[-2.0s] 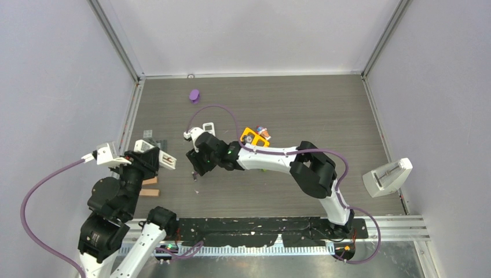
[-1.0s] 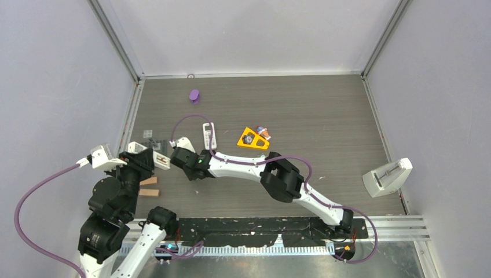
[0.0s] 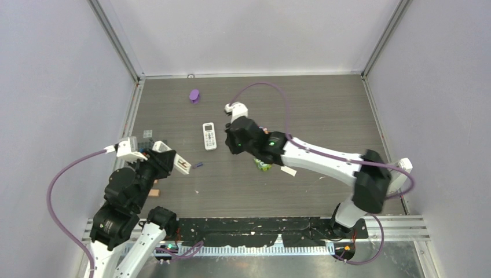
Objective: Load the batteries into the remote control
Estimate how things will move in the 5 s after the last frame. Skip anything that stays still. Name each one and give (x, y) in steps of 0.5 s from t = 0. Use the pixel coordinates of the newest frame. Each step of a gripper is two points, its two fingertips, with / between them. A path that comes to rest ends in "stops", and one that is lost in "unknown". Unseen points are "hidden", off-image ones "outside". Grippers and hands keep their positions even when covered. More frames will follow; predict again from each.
white remote with open battery compartment: (172, 157) (210, 155) (217, 153) (219, 155) stops
robot's left gripper: (169, 151)/(174, 149) (210, 148)/(212, 147) (220, 144)/(221, 144) stops
robot's right gripper: (227, 144)/(228, 143) (223, 152)/(224, 150) (222, 160)/(223, 158) (224, 158)/(225, 156) (225, 159)/(226, 157) (225, 163)/(227, 159) (223, 160)/(226, 154) (223, 158)/(228, 152) (226, 154)/(242, 137) (221, 158)/(234, 150) (223, 161)/(230, 157)

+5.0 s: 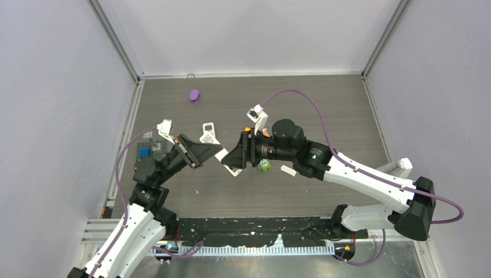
white remote with open battery compartment: (221, 154) (222, 154) (221, 153) (221, 152) (220, 151) (219, 150) (218, 149) (217, 149) (217, 148) stops
robot's left gripper: (221, 144)/(221, 144) (221, 144)/(221, 144) (221, 143)/(221, 144) (220, 143)/(220, 143) (220, 142)/(219, 142) (218, 140)/(218, 140) (218, 140)/(217, 140) (217, 139)/(217, 139) stops
robot's right gripper: (222, 161)/(230, 157) (222, 161)/(231, 156) (228, 154)/(237, 150) (228, 156)/(234, 153) (228, 153)/(238, 149) (225, 152)/(235, 150) (220, 152)/(229, 152) (219, 154)/(227, 154) stops

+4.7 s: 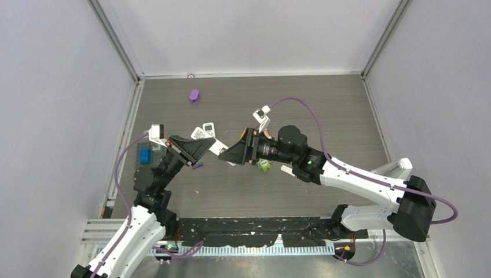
white remote with open battery compartment: (214, 146) (214, 147) (214, 148) (198, 148) (168, 154) (155, 159) (155, 161) (156, 161) (181, 158) (211, 157) (222, 157)
dark battery: hidden (226, 157) (225, 157) (211, 155) (183, 158) (170, 163) (169, 166) (171, 166) (193, 166) (220, 166) (230, 165)
blue-purple battery: (197, 165) (197, 165) (197, 165) (197, 165) hidden hidden hidden hidden (229, 132) (240, 136) hidden
robot's left gripper: (214, 137)/(213, 137) (214, 138)/(213, 138) (214, 138)/(213, 138) (193, 138)/(195, 138) (157, 149)/(160, 148) (149, 155)/(153, 153) (150, 155)/(154, 154) (151, 155)/(155, 153) (176, 151)/(180, 151) (213, 146)/(216, 146) (222, 151)/(223, 150)
robot's right gripper: (219, 157)/(227, 156) (222, 155)/(228, 154) (224, 155)/(227, 155) (228, 150)/(242, 149) (200, 159)/(216, 153) (202, 178)/(207, 163) (197, 168)/(199, 156) (198, 165)/(198, 163) (226, 147)/(227, 146) (245, 138)/(247, 136) (245, 165)/(247, 164)

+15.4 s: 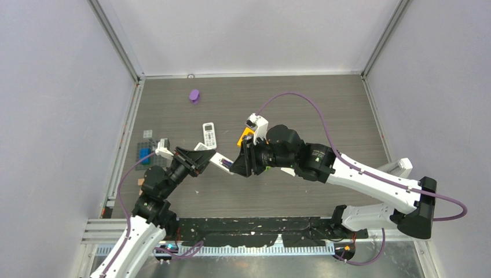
dark battery: (226, 165) (226, 166) (225, 166) (225, 166) (225, 166) (224, 168) (222, 166) (223, 169) (226, 175) stops
blue-purple battery: (228, 163) (228, 163) (228, 164) (227, 164) (227, 164) (227, 165) (224, 164) (225, 167) (227, 174) stops
robot's left gripper: (214, 152)/(214, 150) (214, 153)/(214, 150) (214, 153)/(214, 150) (213, 153)/(213, 151) (213, 154)/(214, 151) (215, 153)/(216, 152) (210, 150)/(212, 150) (212, 152)/(214, 153) (218, 157)/(220, 159) stops
robot's right gripper: (230, 169)/(237, 165) (230, 169)/(234, 167) (231, 167)/(234, 166) (231, 168)/(233, 167) (232, 168)/(233, 168) (233, 170)/(234, 170) (234, 167)/(236, 167) (236, 164)/(244, 158) (231, 180)/(235, 172) (232, 175)/(235, 171) (231, 174)/(234, 171)

